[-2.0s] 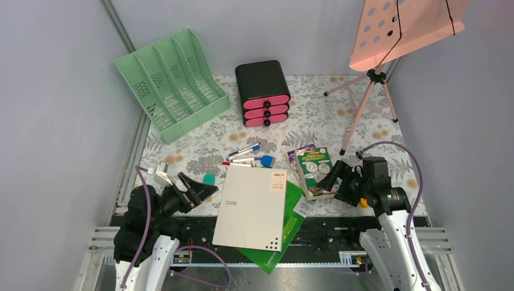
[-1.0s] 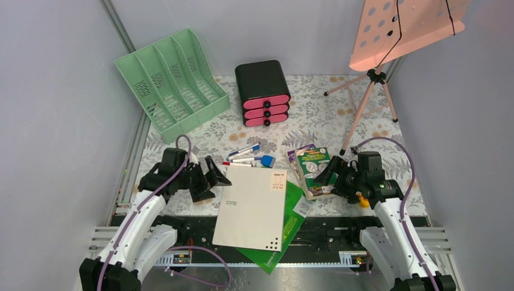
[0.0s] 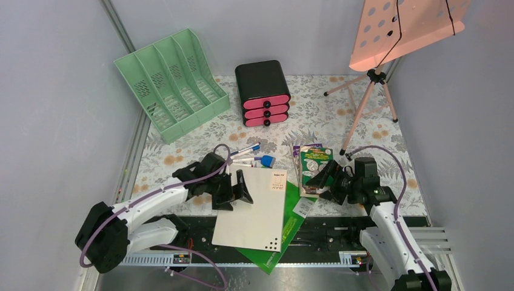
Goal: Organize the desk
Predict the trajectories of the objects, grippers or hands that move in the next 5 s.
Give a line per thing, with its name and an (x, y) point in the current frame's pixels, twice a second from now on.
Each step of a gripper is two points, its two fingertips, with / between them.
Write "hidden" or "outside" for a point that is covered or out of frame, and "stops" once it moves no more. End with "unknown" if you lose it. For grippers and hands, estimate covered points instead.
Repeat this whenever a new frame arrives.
green paperback book: (316, 172) (317, 172) (317, 172) (315, 172) (308, 171) (286, 158) (275, 158) (276, 163) (279, 168) (282, 179) (287, 199)
robot's left gripper: (234, 209)/(252, 202) (273, 196)/(291, 192) (298, 197)/(312, 191) (305, 193)/(309, 191) (299, 185)/(303, 184) (270, 175)/(272, 174) (260, 178)/(262, 178) (259, 181)/(261, 181) (256, 182)/(265, 181) (253, 179)/(266, 179) (255, 161)/(269, 171)
robot's right gripper: (306, 183)/(319, 195) (322, 181)/(339, 195) (325, 183)/(342, 198) (325, 181)/(340, 196) (320, 180)/(335, 194) (306, 173)/(316, 185) (285, 176)/(289, 185) (278, 166)/(279, 174) (279, 172)/(280, 174) (286, 192)/(288, 193) (293, 211)/(295, 212)

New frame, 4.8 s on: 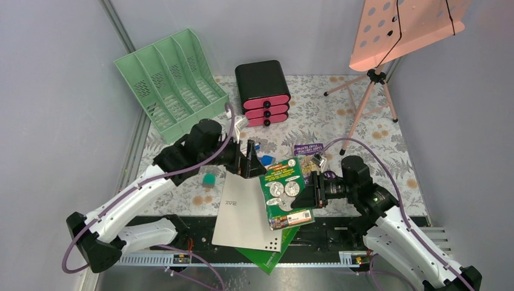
green paperback book: (287, 194) (289, 209) (289, 210) (290, 211) (290, 211) (289, 211) (289, 211) (289, 211) (278, 195) (257, 174) (228, 148)
robot's left gripper: (253, 165)/(267, 172) (267, 174)/(277, 183) (280, 192)/(284, 198) (269, 199)/(271, 204) (268, 197)/(269, 198) (262, 194)/(262, 196) (264, 195)/(265, 199) (266, 198)/(267, 199) (258, 186)/(259, 188) (239, 171)/(241, 172) (212, 151)/(216, 150)
robot's right gripper: (291, 206)/(292, 207) (296, 221)/(297, 220) (297, 222)/(298, 222) (298, 223)/(298, 223) (297, 222)/(297, 220) (297, 221)/(297, 220) (296, 221)/(297, 220) (296, 222)/(297, 221) (291, 206)/(303, 204) (305, 197)/(324, 200) (315, 186)/(336, 192)

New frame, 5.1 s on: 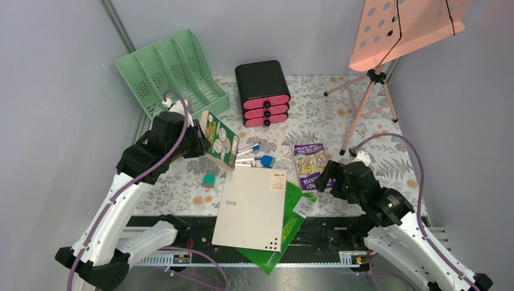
green paperback book: (219, 141) (203, 130) (187, 120) (169, 115) (157, 111) (154, 108) (156, 108) (157, 112) (166, 118) stops
mint green file rack: (173, 86) (173, 86) (173, 86) (173, 86) (173, 86) (173, 86) (173, 86) (173, 86) (180, 91) stops
robot's left gripper: (206, 144)/(210, 144) (196, 128)/(201, 127) (178, 119)/(183, 117) (160, 113)/(165, 111) (147, 105)/(151, 102) (144, 105)/(148, 102) (146, 100)/(150, 97) (150, 109)/(153, 106) (165, 118)/(168, 115) (160, 119)/(163, 116) (157, 112)/(160, 109)

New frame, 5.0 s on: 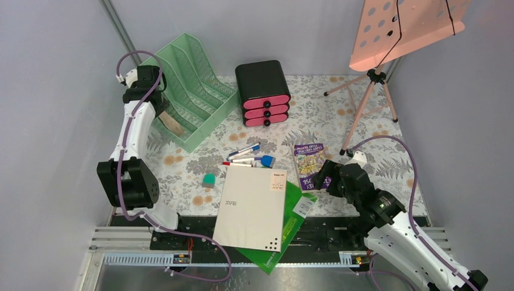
green paperback book: (165, 117) (169, 116) (169, 115) (168, 114) (168, 114) (168, 115) (169, 115) (170, 117) (179, 115) (191, 109) (188, 110)
mint green file rack: (181, 92) (181, 92) (181, 92) (181, 92) (182, 93) (183, 94) (183, 96) (185, 98) (192, 96) (211, 94) (211, 94)
black and pink drawer unit: (263, 92) (263, 92) (263, 92) (263, 92) (263, 92) (263, 92) (263, 92) (263, 92) (268, 91) (278, 90) (278, 90)
robot's left gripper: (157, 112)/(160, 109) (153, 109)/(168, 96) (156, 113)/(171, 99) (171, 145)/(184, 132) (175, 145)/(185, 134) (181, 143)/(184, 140) (174, 146)/(174, 146) (171, 148)/(171, 148) (179, 145)/(179, 145) (188, 139)/(188, 139) (173, 135)/(191, 130)

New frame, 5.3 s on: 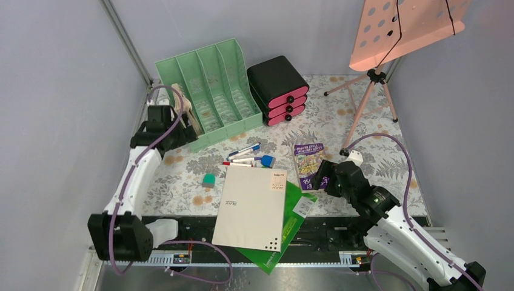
robot's left gripper: (178, 144)/(196, 136) (235, 168)/(249, 163) (287, 175)/(300, 171) (299, 175)/(305, 173) (303, 174)/(303, 174) (305, 168)/(305, 168) (303, 164)/(303, 164) (293, 173)/(304, 171) (293, 177)/(305, 174) (303, 171)/(303, 171) (303, 168)/(303, 168)
robot's right gripper: (311, 179)/(332, 185) (311, 179)/(332, 185) (311, 178)/(332, 184) (311, 178)/(332, 184) (311, 178)/(332, 184) (312, 178)/(333, 184) (313, 177)/(333, 184) (320, 174)/(341, 184) stops

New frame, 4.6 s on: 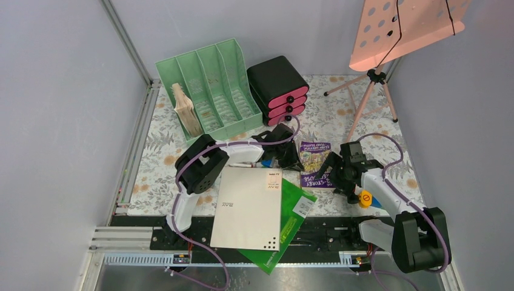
purple paperback book: (316, 165) (312, 164) (307, 163) (302, 165) (301, 169) (299, 170) (297, 169) (295, 168) (293, 166) (296, 159) (293, 153)
robot's left gripper: (303, 171)/(303, 171) (301, 167)/(302, 167) (299, 161)/(300, 161) (292, 165)/(292, 165) (289, 170)/(289, 170) (286, 171)/(286, 171) (278, 176)/(278, 176) (274, 180)/(276, 180) (268, 179)/(280, 176) (260, 171)/(274, 168) (268, 167)/(277, 162)
robot's right gripper: (315, 178)/(333, 191) (319, 172)/(335, 186) (321, 171)/(337, 185) (312, 171)/(326, 185) (308, 170)/(320, 183) (304, 169)/(315, 182) (306, 173)/(310, 178) (305, 171)/(306, 172) (309, 170)/(311, 172) (316, 158)/(318, 160) (312, 155)/(314, 156)

